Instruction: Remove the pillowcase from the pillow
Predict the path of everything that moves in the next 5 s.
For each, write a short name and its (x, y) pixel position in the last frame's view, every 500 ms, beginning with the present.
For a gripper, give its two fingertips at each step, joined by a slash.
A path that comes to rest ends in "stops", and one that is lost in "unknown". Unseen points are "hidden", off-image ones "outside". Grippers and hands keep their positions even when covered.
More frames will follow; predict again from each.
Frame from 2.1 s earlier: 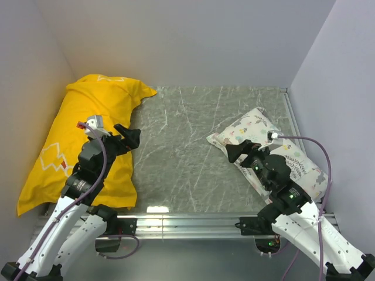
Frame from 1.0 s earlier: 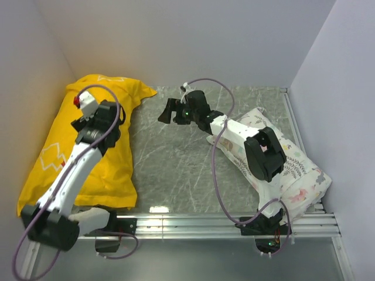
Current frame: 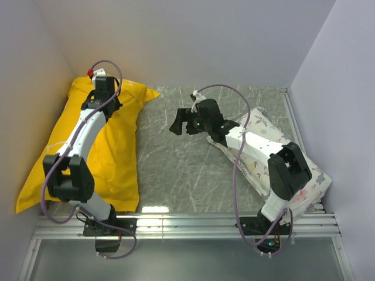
yellow pillowcase: (91, 146) (108, 148) (114, 146) (117, 142) (122, 142) (123, 144) (122, 145) (125, 145) (130, 144) stops
white pillow: hidden (113, 143) (118, 143) (121, 139) (125, 140) (126, 143) (125, 143) (128, 143) (133, 143) stops
robot's left gripper: (114, 105)/(114, 105) (134, 113)/(134, 113) (134, 127)/(134, 127) (120, 114)/(120, 114) (123, 119)/(125, 119) (141, 126)/(157, 125) (147, 142)/(154, 140) (151, 144)/(151, 144) (142, 146)/(142, 146) (156, 139)/(164, 139) (170, 149)/(188, 153)
robot's right gripper: (170, 129)/(185, 127) (175, 121)/(191, 119) (173, 121)/(189, 119) (173, 123)/(173, 123) (179, 153)/(179, 153) (182, 154)/(186, 154) (170, 143)/(185, 141) (187, 154)/(187, 154) (194, 160)/(194, 160) (189, 161)/(189, 161) (190, 161)/(190, 161)

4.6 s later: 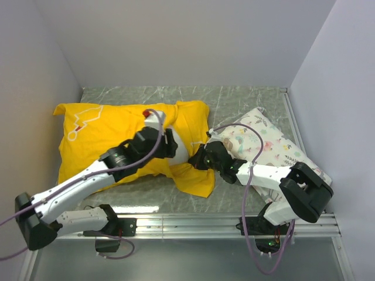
yellow pillowcase: (131, 144) (130, 145) (129, 145) (126, 141) (123, 138) (120, 138) (119, 138) (117, 143) (115, 147) stops
white pillow: (134, 143) (134, 144) (134, 144) (131, 140) (127, 136) (125, 136) (123, 136) (122, 141) (121, 146) (123, 147) (125, 148)
robot's left gripper: (164, 144)/(177, 145) (167, 150)/(186, 154) (175, 147)/(175, 147) (162, 133)/(162, 133) (154, 130)/(154, 130) (147, 124)/(147, 124) (141, 118)/(141, 118) (145, 137)/(145, 137) (144, 148)/(144, 148) (143, 150)/(143, 150) (140, 153)/(140, 153)
robot's right gripper: (189, 161)/(189, 161) (190, 162)/(190, 162) (193, 161)/(193, 161) (191, 153)/(191, 153) (188, 152)/(188, 152) (187, 151)/(187, 151) (187, 153)/(187, 153) (187, 159)/(190, 159) (177, 148)/(194, 144) (175, 140)/(177, 139) (192, 136)/(192, 136)

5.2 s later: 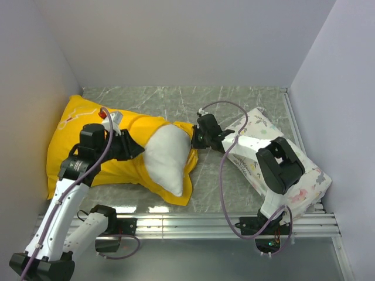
yellow pillowcase: (112, 150) (112, 150) (111, 151) (111, 151) (111, 151) (114, 148) (116, 146) (118, 145) (120, 147) (121, 145) (123, 144)
white pillow: (124, 150) (123, 150) (121, 152) (121, 152) (121, 152) (128, 150) (131, 149) (132, 146) (135, 142) (142, 142) (145, 143)
robot's left gripper: (139, 149)/(144, 149) (160, 131)/(176, 134) (165, 138)/(185, 144) (163, 144)/(177, 148) (169, 143)/(169, 143) (165, 143)/(165, 143) (161, 148)/(161, 148) (161, 135)/(161, 135) (168, 115)/(168, 115) (185, 116)/(187, 116) (190, 112)/(192, 111)
robot's right gripper: (191, 145)/(191, 145) (188, 149)/(188, 149) (184, 151)/(184, 151) (181, 151)/(181, 151) (184, 145)/(184, 145) (184, 126)/(184, 126) (184, 123)/(184, 123) (181, 121)/(185, 122) (201, 102)/(211, 106) (183, 137)/(198, 137) (179, 144)/(196, 142)

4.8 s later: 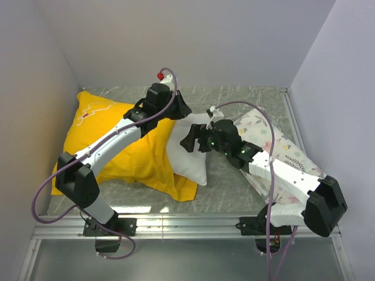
yellow pillowcase: (122, 144) (124, 145) (127, 145) (126, 143) (130, 141) (136, 141) (139, 142) (137, 141) (129, 139) (124, 138) (123, 137)
white pillow: (145, 143) (145, 144) (146, 144) (153, 137) (164, 130) (173, 128) (176, 128) (173, 128) (166, 129) (163, 136) (161, 138)
robot's left gripper: (190, 111)/(191, 111) (173, 110)/(186, 109) (132, 114)/(151, 113) (133, 111)/(133, 111) (107, 102)/(107, 102) (115, 105)/(132, 102) (130, 138)/(147, 135) (134, 140)/(134, 140) (94, 126)/(94, 126) (101, 127)/(101, 127) (105, 127)/(105, 127)
robot's right gripper: (180, 143)/(196, 141) (178, 147)/(190, 145) (183, 144)/(183, 144) (184, 137)/(184, 137) (197, 118)/(197, 118) (206, 120)/(206, 120) (206, 117)/(206, 117) (207, 117)/(207, 117) (202, 117)/(202, 117) (191, 129)/(200, 126) (165, 152)/(182, 136)

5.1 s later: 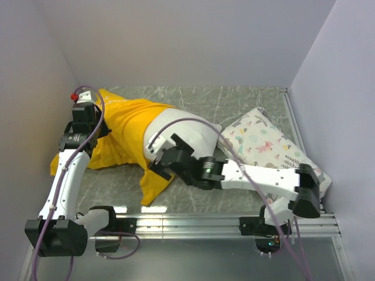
yellow pillowcase: (123, 137) (122, 136) (111, 147) (129, 148) (138, 138) (137, 136) (139, 135) (138, 133) (133, 131) (132, 127) (134, 126)
white pillow: (161, 139) (161, 139) (162, 141) (168, 148) (170, 154) (172, 155) (174, 154) (172, 151) (171, 149) (169, 142) (170, 137)
robot's left gripper: (105, 127)/(105, 127) (104, 125)/(104, 125) (95, 101)/(95, 101) (115, 101)/(130, 99) (108, 102)/(126, 98) (116, 133)/(133, 128) (130, 131)/(137, 130) (131, 122)/(131, 122) (93, 116)/(93, 116) (101, 109)/(111, 104) (110, 125)/(125, 119)
robot's right gripper: (162, 164)/(176, 146) (172, 156)/(173, 154) (158, 131)/(158, 131) (190, 127)/(190, 127) (188, 134)/(188, 134) (184, 123)/(199, 122) (180, 150)/(197, 144) (185, 155)/(185, 155) (192, 151)/(192, 151) (191, 136)/(191, 136) (188, 127)/(188, 127)

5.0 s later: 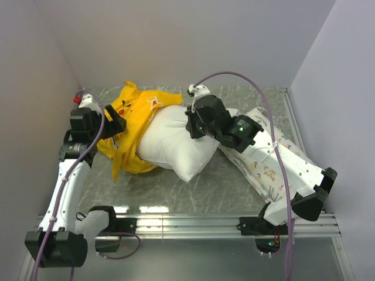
yellow pillowcase: (134, 126) (135, 126) (123, 123) (120, 122) (119, 126) (116, 125) (114, 126) (105, 134) (107, 138) (108, 136) (109, 135)
white pillow: (171, 137) (172, 136) (167, 134) (162, 144) (157, 165) (153, 165) (153, 165) (152, 161) (159, 157) (160, 155) (161, 153)
robot's left gripper: (110, 127)/(126, 121) (121, 124)/(122, 124) (92, 107)/(92, 107) (97, 115)/(97, 115) (99, 93)/(115, 88) (136, 114)/(153, 116) (138, 122)/(139, 122) (108, 102)/(108, 102) (122, 108)/(122, 108) (134, 107)/(134, 107) (134, 106)/(135, 105)
robot's right gripper: (187, 126)/(187, 126) (189, 125)/(189, 125) (196, 116)/(196, 116) (188, 149)/(188, 149) (176, 184)/(176, 184) (169, 183)/(169, 183) (169, 183)/(169, 183) (172, 181)/(172, 181) (183, 167)/(187, 166) (152, 184)/(168, 167) (159, 175)/(160, 175)

